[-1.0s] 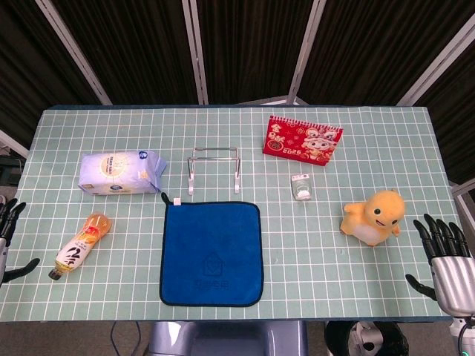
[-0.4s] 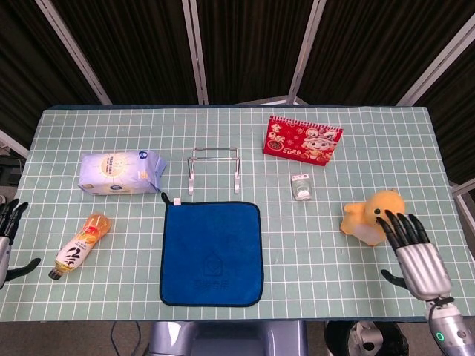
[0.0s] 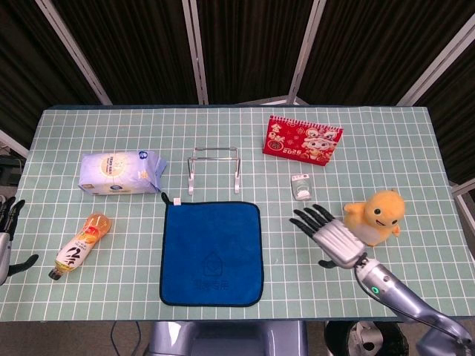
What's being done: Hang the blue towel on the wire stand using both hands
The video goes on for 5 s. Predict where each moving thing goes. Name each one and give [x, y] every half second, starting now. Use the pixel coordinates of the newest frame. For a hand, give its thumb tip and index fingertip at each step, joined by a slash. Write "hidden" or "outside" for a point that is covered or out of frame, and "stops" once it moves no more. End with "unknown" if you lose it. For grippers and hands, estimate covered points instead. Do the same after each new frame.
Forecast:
left robot hand: [38, 256]/[25, 200] [41, 253]/[29, 199] [40, 251]/[28, 197] [39, 251]/[27, 197] [39, 251]/[27, 198] [58, 247]/[53, 200] [104, 240]/[113, 208] [146, 247]/[157, 229] [161, 254]/[174, 235] [166, 254]/[178, 239] [171, 252]/[181, 240]
right robot hand: [319, 263]/[290, 220] [280, 257]/[248, 228] [266, 258]/[236, 236] [262, 257]/[231, 237] [255, 254]/[229, 236] [248, 251]/[232, 238] [245, 249]/[235, 240] stops

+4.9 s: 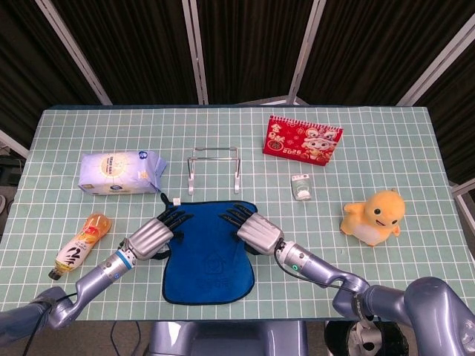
blue towel: [209, 252] [210, 252] [210, 246] [207, 220] [207, 179] [204, 155] [209, 160] [215, 165] [215, 167] [202, 172] [199, 173]
left robot hand: [171, 252]/[181, 240] [174, 250]/[183, 241] [173, 243]/[177, 237] [163, 210]/[166, 204] [159, 170]/[162, 162] [154, 143]/[156, 135] [157, 150]/[158, 142] [163, 156]/[163, 151] [162, 157]/[161, 152] [155, 167]/[161, 125] [130, 167]/[132, 116]
right robot hand: [245, 247]/[235, 237] [245, 247]/[235, 237] [246, 241]/[237, 232] [245, 211]/[236, 200] [250, 171]/[242, 160] [252, 148]/[244, 137] [259, 152]/[252, 142] [266, 156]/[260, 146] [266, 158]/[260, 149] [267, 167]/[255, 129] [275, 171]/[261, 124]

